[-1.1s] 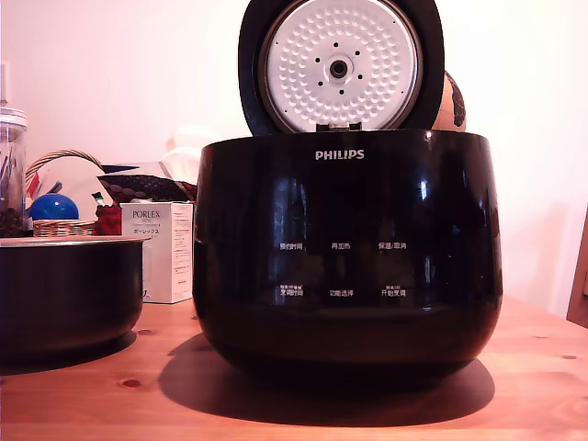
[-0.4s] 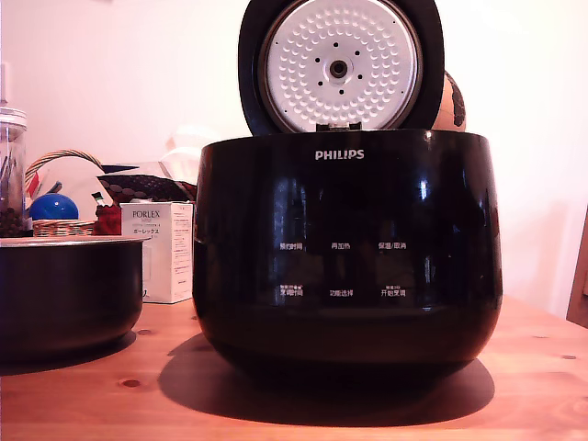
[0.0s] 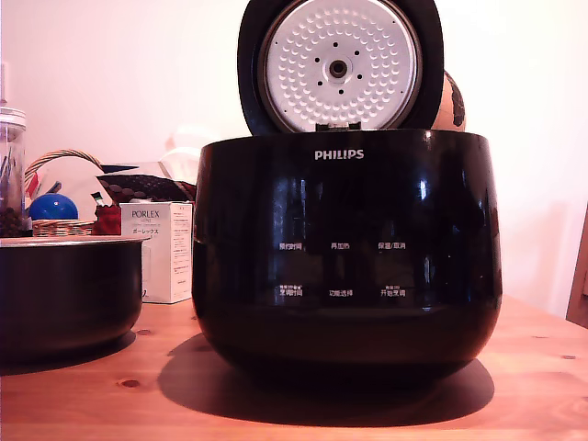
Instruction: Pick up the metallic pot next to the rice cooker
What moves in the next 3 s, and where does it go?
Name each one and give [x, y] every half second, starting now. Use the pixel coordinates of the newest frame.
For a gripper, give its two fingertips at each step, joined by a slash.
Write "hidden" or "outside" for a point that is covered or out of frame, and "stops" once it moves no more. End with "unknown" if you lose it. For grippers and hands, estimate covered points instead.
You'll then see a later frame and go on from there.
dark metallic pot: [53, 300] [53, 300] [53, 300] [53, 299] [50, 294] [40, 272] [33, 259]
black robot gripper: outside outside [0, 216]/[0, 207] [23, 250]/[27, 242] [38, 274]/[44, 267] [14, 255]/[20, 250] [0, 243]/[6, 239]

